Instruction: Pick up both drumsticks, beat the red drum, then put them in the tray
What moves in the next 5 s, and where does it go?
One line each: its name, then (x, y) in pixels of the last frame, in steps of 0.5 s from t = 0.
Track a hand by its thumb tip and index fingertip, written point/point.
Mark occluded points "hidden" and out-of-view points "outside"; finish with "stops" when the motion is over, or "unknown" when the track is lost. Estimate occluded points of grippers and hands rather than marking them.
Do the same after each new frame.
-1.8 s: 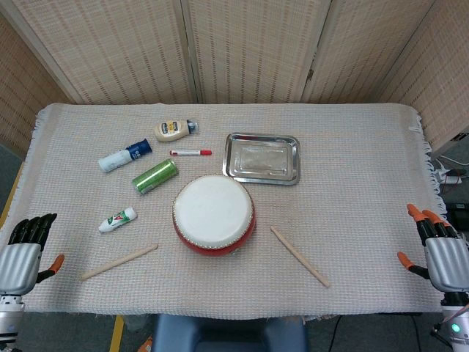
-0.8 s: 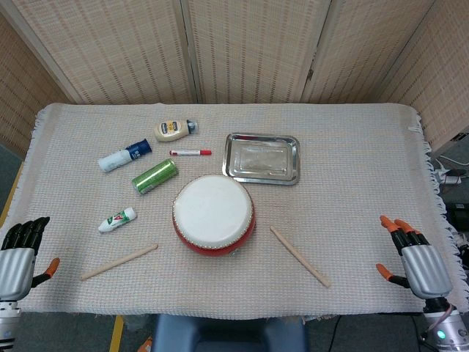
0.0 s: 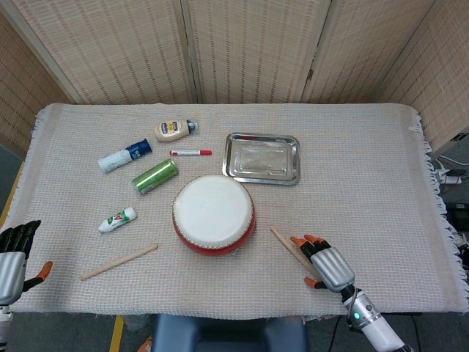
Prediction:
wooden drumstick: (300, 256) (302, 246) (303, 240) (303, 242) (302, 240) (302, 231) (311, 218) (326, 206) (330, 205) (330, 209) (329, 210)
right robot hand: (306, 279)/(292, 238) (311, 264)/(300, 228) (305, 252)/(297, 224) (289, 247)/(283, 228) (287, 244)/(282, 232) (288, 238)/(285, 229) (302, 217)/(299, 207) (328, 201)/(315, 199) (329, 205)/(313, 207) (318, 214)/(309, 219) (312, 218)/(307, 226)

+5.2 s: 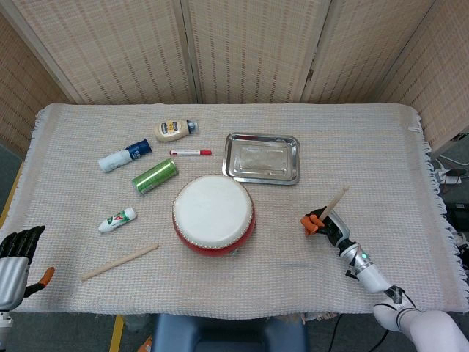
wooden drumstick: (328, 210) (316, 210) (317, 213) (334, 202) (343, 197) (346, 197) (347, 197) (350, 196) stops
wooden drumstick: (119, 262) (119, 262) (119, 262) (119, 262) (119, 262) (119, 262) (119, 262) (120, 258) (119, 245) (111, 229) (95, 237)
left robot hand: (52, 268)/(44, 226) (51, 265)/(45, 223) (66, 258)/(63, 216) (98, 254)/(103, 225) (120, 261)/(125, 240) (129, 264)/(132, 248) (132, 263)/(133, 252) (131, 258)/(133, 250) (123, 245)/(126, 237) (104, 228)/(108, 221) (90, 220)/(94, 206)
right robot hand: (311, 218)/(306, 227) (305, 216)/(303, 224) (306, 219)/(308, 224) (324, 208)/(327, 214) (335, 203)/(338, 210) (337, 202)/(340, 209) stops

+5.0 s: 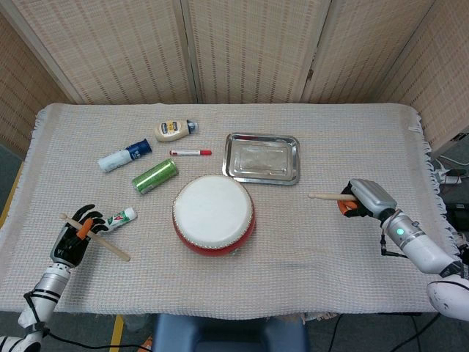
wooden drumstick: (351, 197) (352, 197) (355, 196) (356, 195) (356, 194) (357, 193) (357, 197) (341, 202) (312, 199) (284, 193) (268, 189)
wooden drumstick: (95, 237) (100, 238) (100, 243) (104, 247) (106, 251) (107, 249) (108, 247) (104, 240) (111, 225) (135, 208) (156, 203)
left robot hand: (90, 220)/(94, 206) (105, 228)/(107, 221) (112, 233)/(112, 230) (123, 245)/(120, 241) (132, 253)/(126, 249) (136, 256)/(127, 253) (128, 251)/(120, 252) (114, 242)/(110, 239) (113, 227)/(111, 219) (131, 208)/(131, 200) (149, 204)/(151, 195)
right robot hand: (341, 202)/(342, 210) (341, 201)/(343, 209) (344, 200)/(345, 208) (346, 199)/(346, 208) (346, 199)/(346, 207) (347, 198)/(347, 207) (347, 201)/(348, 210) (334, 207)/(336, 214) (306, 206)/(310, 212) (281, 200)/(285, 206) (265, 196)/(270, 203)

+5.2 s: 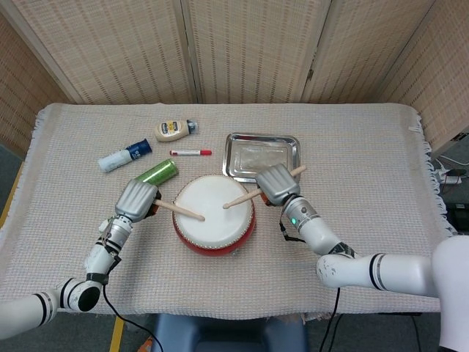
robot's left hand: (151, 202) (149, 197) (146, 194) (150, 202) (149, 197) (152, 197) (154, 201) (152, 194) (151, 196) (152, 198) (148, 192)

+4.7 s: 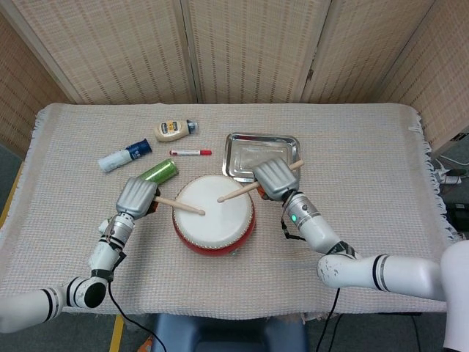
wooden drumstick: (261, 182) (260, 188) (264, 188) (262, 183) (267, 188) (292, 165) (292, 165) (281, 162) (272, 158) (257, 145) (252, 155)
wooden drumstick: (164, 201) (165, 197) (165, 197) (169, 205) (152, 188) (147, 199) (140, 202) (134, 204) (132, 205) (136, 204) (160, 205)
left robot hand: (157, 202)/(159, 193) (158, 199)/(160, 190) (158, 198)/(160, 189) (162, 206)/(164, 197) (147, 191)/(147, 181) (141, 201)/(141, 191) (134, 205)/(135, 195) (129, 206)/(130, 197) (127, 207)/(128, 197) (131, 206)/(132, 197) (151, 205)/(154, 196)
right robot hand: (258, 188)/(263, 195) (257, 194)/(262, 201) (261, 194)/(266, 201) (259, 188)/(264, 196) (265, 192)/(269, 199) (287, 170)/(292, 177) (287, 169)/(289, 175) (273, 166)/(274, 172) (265, 166)/(265, 155) (268, 169)/(260, 134) (265, 175)/(254, 134)

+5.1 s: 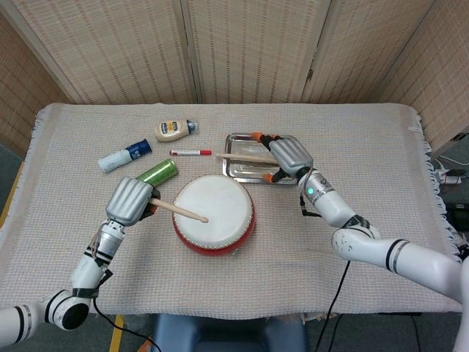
wooden drumstick: (252, 158) (254, 176) stops
wooden drumstick: (166, 205) (182, 202) (194, 200) (196, 198) (195, 197) (196, 197) (196, 197) (196, 197) (197, 198) (206, 197) (219, 193)
left robot hand: (156, 205)/(159, 196) (170, 201)/(173, 192) (182, 199)/(183, 190) (190, 200)/(191, 190) (193, 201)/(194, 191) (192, 201)/(193, 190) (192, 202)/(192, 181) (193, 201)/(193, 170) (188, 198)/(189, 163) (179, 191)/(179, 156) (170, 187)/(168, 152)
right robot hand: (265, 176)/(253, 135) (256, 210)/(242, 175) (232, 219)/(217, 185) (215, 218)/(205, 193) (209, 209)/(206, 197) (211, 206)/(208, 197) (212, 207)/(208, 197) (210, 206)/(207, 196) (212, 207)/(208, 197) (223, 205)/(218, 195) (241, 200)/(235, 190)

